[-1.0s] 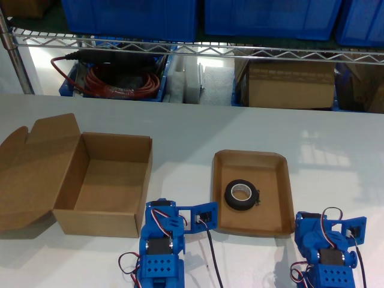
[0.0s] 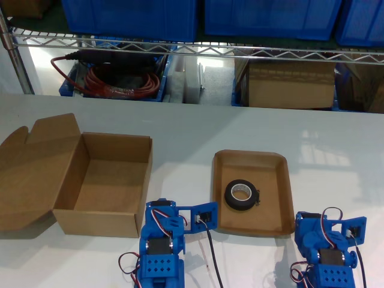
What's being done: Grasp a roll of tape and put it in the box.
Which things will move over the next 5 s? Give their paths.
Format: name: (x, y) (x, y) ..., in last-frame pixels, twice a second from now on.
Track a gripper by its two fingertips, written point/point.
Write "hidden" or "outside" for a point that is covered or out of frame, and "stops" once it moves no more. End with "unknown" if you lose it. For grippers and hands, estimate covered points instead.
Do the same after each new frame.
black tape roll: (241, 194) (241, 194) (241, 194) (241, 194) (241, 194) (241, 195) (241, 195) (243, 197) hidden hidden (100, 184)
left gripper: (162, 205)/(163, 200) (163, 205)/(164, 200) (165, 205)/(166, 199) (192, 188)/(196, 178) (226, 182)/(235, 157) (237, 193)/(252, 164) (237, 200)/(254, 172) (240, 201)/(249, 184) (215, 164)/(219, 152) (133, 165)/(131, 153) (116, 172)/(111, 155)

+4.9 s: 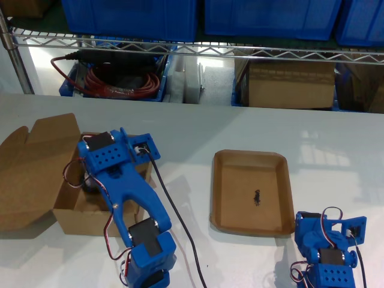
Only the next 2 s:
black tape roll: (98, 180) (107, 199) stops
left gripper: (110, 173)/(104, 154) (140, 168)/(139, 156) (162, 200)/(161, 195) stops

